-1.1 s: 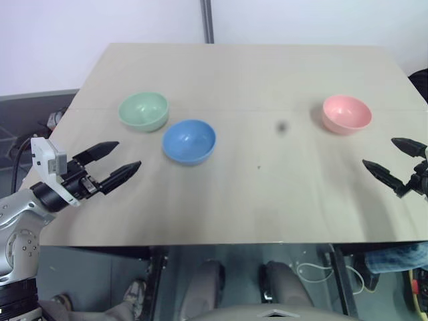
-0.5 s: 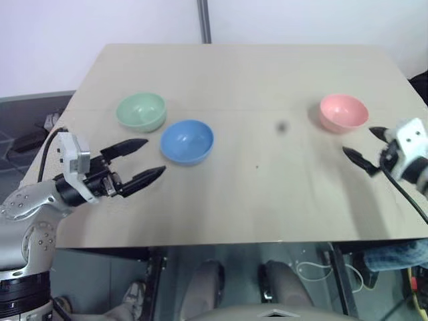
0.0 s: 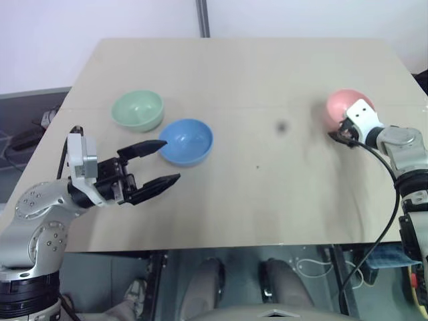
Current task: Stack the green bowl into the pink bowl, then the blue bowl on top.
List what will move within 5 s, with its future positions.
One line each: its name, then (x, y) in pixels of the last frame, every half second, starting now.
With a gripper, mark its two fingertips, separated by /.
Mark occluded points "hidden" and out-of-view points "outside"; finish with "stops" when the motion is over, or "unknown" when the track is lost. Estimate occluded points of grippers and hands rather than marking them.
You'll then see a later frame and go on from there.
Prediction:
pink bowl: (350, 110) (336, 104) (280, 152) (268, 153) stops
green bowl: (140, 110) (140, 110) (140, 110) (140, 110) (140, 110) (153, 98) (199, 83) (269, 120) (266, 146) (273, 151) (271, 149)
left gripper: (167, 142)/(181, 175) (160, 140)/(178, 171) (153, 137)/(175, 160) (153, 134)/(175, 157) (143, 120)/(157, 141) (157, 114)/(164, 124) (201, 107)/(206, 115) (252, 131)/(254, 144) (213, 115)/(214, 141) (166, 141)/(175, 164) (179, 139)/(185, 155)
right gripper: (342, 121)/(328, 134) (328, 116)/(316, 124) (278, 168)/(268, 177) (263, 143)/(249, 173) (268, 121)/(248, 150) (282, 116)/(258, 143) (311, 134)/(286, 159) (346, 168)/(320, 192) (323, 150)/(299, 179) (298, 148)/(280, 181) (310, 155)/(292, 187)

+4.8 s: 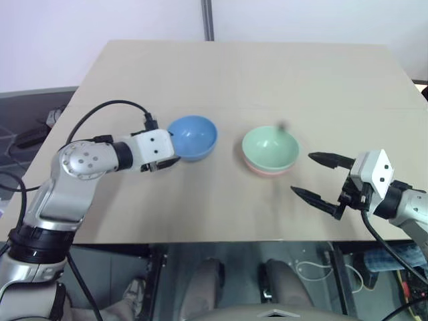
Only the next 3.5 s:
blue bowl: (191, 138) (180, 127) (187, 126) (195, 119) (199, 119) (207, 118) (280, 142) (270, 142)
left gripper: (174, 135)/(181, 157) (187, 145)/(190, 152) (190, 148)/(193, 154) (195, 144)/(198, 148) (199, 144)/(201, 148) (207, 142)/(209, 146) (274, 136)/(266, 154) (219, 103)/(226, 125)
right gripper: (308, 154)/(290, 187) (314, 155)/(294, 187) (314, 153)/(294, 184) (316, 147)/(294, 177) (315, 136)/(291, 168) (316, 134)/(292, 167) (334, 146)/(306, 175) (326, 141)/(300, 171)

